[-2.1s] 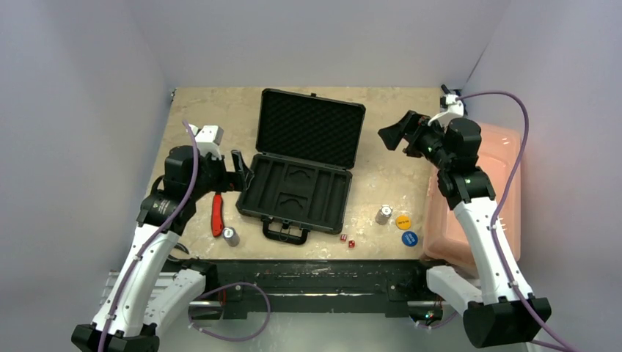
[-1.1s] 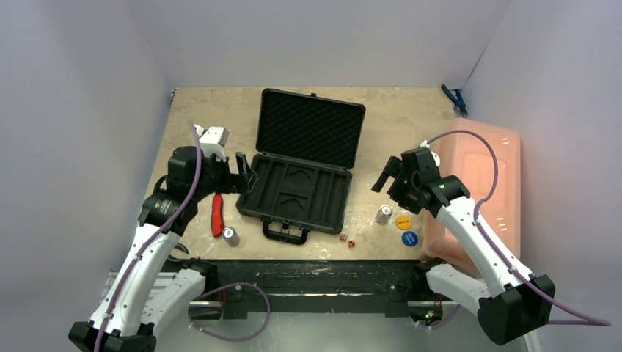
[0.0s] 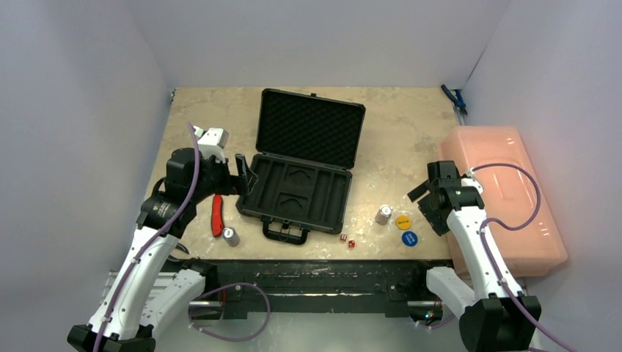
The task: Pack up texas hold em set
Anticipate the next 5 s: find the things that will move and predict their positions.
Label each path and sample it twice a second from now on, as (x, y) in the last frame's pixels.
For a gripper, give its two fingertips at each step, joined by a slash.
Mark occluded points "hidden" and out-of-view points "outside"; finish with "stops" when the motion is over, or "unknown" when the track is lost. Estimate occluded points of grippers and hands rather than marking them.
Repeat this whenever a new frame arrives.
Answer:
red and white poker chip stack: (383, 215) (383, 215) (383, 215) (383, 215) (383, 215) (383, 215) (382, 215) (374, 212) (359, 207) (345, 205) (337, 208)
robot's left gripper: (232, 173)/(258, 176) (232, 173)/(258, 177) (231, 173)/(257, 177) (231, 173)/(257, 177) (231, 173)/(257, 177) (231, 172)/(257, 177) (230, 173)/(255, 177) (233, 169)/(260, 174) (263, 174)/(282, 186) (279, 169)/(293, 190) (301, 178)/(308, 203)
robot's right gripper: (416, 201)/(435, 226) (404, 196)/(428, 215) (385, 195)/(411, 208) (378, 197)/(403, 208) (374, 204)/(396, 212) (378, 210)/(390, 214) (378, 211)/(390, 214) (372, 205)/(383, 208) (359, 199)/(369, 200) (349, 202)/(357, 200) (343, 206)/(349, 204)

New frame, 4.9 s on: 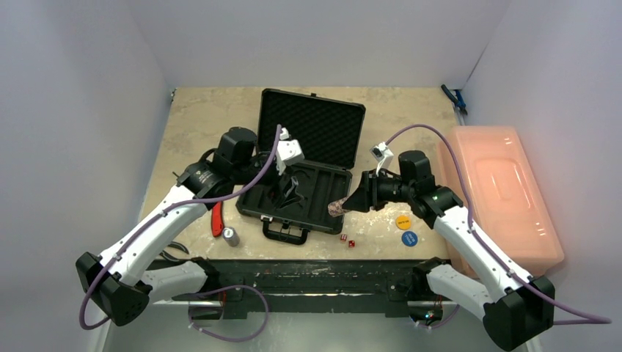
red and white poker chip stack: (337, 207) (335, 209) (336, 207) (337, 206) (336, 205) (333, 201) (313, 189) hidden hidden hidden (257, 169)
robot's left gripper: (296, 173)/(304, 198) (314, 188)/(318, 214) (330, 196)/(333, 220) (338, 200)/(341, 219) (341, 204)/(343, 213) (332, 204)/(335, 213) (311, 190)/(315, 199) (287, 178)/(294, 185) (266, 169)/(275, 174) (257, 161)/(266, 166) (255, 165)/(264, 168)
robot's right gripper: (343, 205)/(350, 203) (341, 208)/(347, 205) (341, 206)/(345, 203) (340, 205)/(344, 202) (339, 204)/(344, 201) (337, 194)/(351, 188) (343, 183)/(362, 178) (345, 179)/(365, 178) (352, 176)/(375, 176) (358, 175)/(382, 174) (359, 175)/(383, 174)

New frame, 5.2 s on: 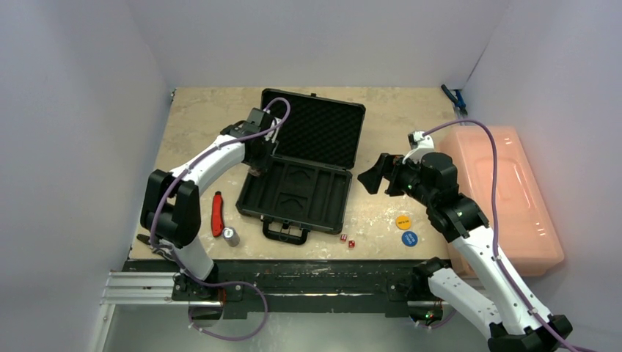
robot's left gripper: (255, 165)/(264, 168) (255, 166)/(264, 169) (254, 166)/(263, 169) (254, 166)/(264, 169) (250, 160)/(269, 165) (245, 171)/(259, 172) (253, 176)/(257, 176) (257, 181)/(259, 181) (253, 178)/(262, 178) (230, 166)/(255, 164) (228, 179)/(251, 176)
robot's right gripper: (359, 175)/(383, 174) (360, 176)/(384, 175) (360, 176)/(384, 175) (360, 176)/(384, 175) (360, 176)/(384, 175) (360, 176)/(384, 175) (360, 176)/(384, 175) (361, 178)/(385, 177) (362, 177)/(387, 175) (362, 180)/(387, 178) (356, 185)/(379, 186)

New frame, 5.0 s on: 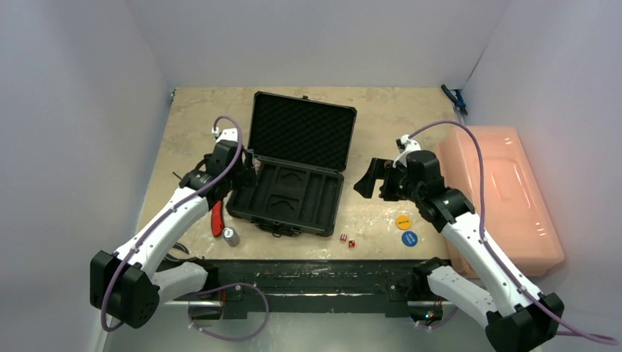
red and white poker chip stack: (254, 167) (253, 168) (253, 168) (247, 167) (255, 166) (267, 164) stops
black poker case: (294, 163) (294, 163) (294, 163) (286, 159) (295, 156) (307, 155) stops
robot's left gripper: (227, 179)/(251, 176) (219, 174)/(244, 176) (216, 178)/(242, 182) (218, 177)/(243, 180) (220, 177)/(244, 181) (223, 178)/(246, 182) (222, 180)/(245, 184) (215, 196)/(240, 196) (211, 218)/(236, 209) (212, 235)/(235, 219) (219, 241)/(238, 228)
robot's right gripper: (355, 186)/(379, 187) (338, 198)/(357, 200) (328, 206)/(340, 208) (329, 195)/(335, 196) (332, 182)/(337, 183) (354, 186)/(358, 187) (356, 187)/(369, 192) (357, 184)/(382, 192) (360, 182)/(386, 190) stops

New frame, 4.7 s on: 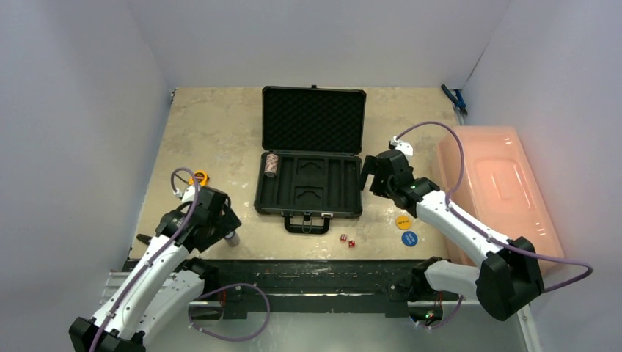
purple poker chip stack: (230, 236) (230, 236) (230, 236) (230, 236) (230, 236) (234, 226) (245, 208) (266, 197) (283, 197) (295, 196) (299, 198)
robot's left gripper: (215, 240)/(236, 225) (223, 241)/(239, 229) (227, 240)/(239, 232) (228, 239)/(237, 233) (227, 240)/(237, 234) (230, 228)/(241, 224) (240, 208)/(251, 207) (262, 192)/(271, 193) (282, 194)/(290, 194) (292, 192)/(300, 193) (295, 195)/(304, 195)
robot's right gripper: (360, 181)/(386, 188) (361, 181)/(387, 188) (361, 181)/(387, 188) (361, 182)/(387, 188) (360, 183)/(386, 188) (351, 181)/(376, 183) (334, 188)/(356, 181) (325, 203)/(340, 189) (317, 218)/(329, 198) (314, 223)/(326, 199) (309, 227)/(321, 202)

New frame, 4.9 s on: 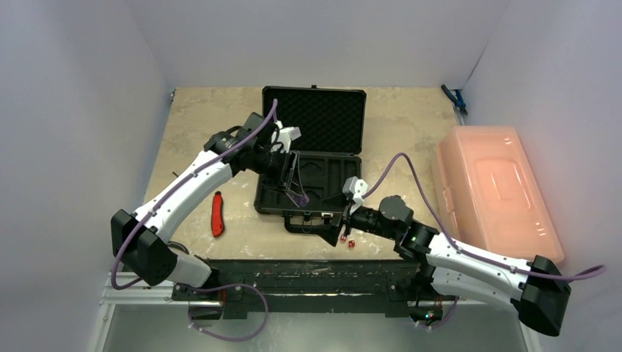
purple poker chip stack: (298, 197) (302, 201) (306, 202) (308, 203) (310, 204) (311, 200) (308, 194) (294, 194) (281, 193) (270, 196) (269, 196)
robot's left gripper: (295, 194)/(304, 194) (299, 199)/(307, 199) (304, 201)/(313, 202) (305, 200)/(313, 201) (297, 198)/(316, 201) (265, 171)/(291, 173) (217, 150)/(249, 151) (204, 155)/(238, 155) (200, 156)/(234, 156) stops
robot's right gripper: (310, 228)/(321, 202) (304, 216)/(315, 194) (301, 211)/(310, 195) (302, 209)/(308, 198) (305, 213)/(311, 202) (308, 212)/(315, 202) (304, 203)/(313, 197) (293, 207)/(303, 203) (281, 205)/(292, 203) (264, 198)/(275, 198) (263, 195)/(274, 196)

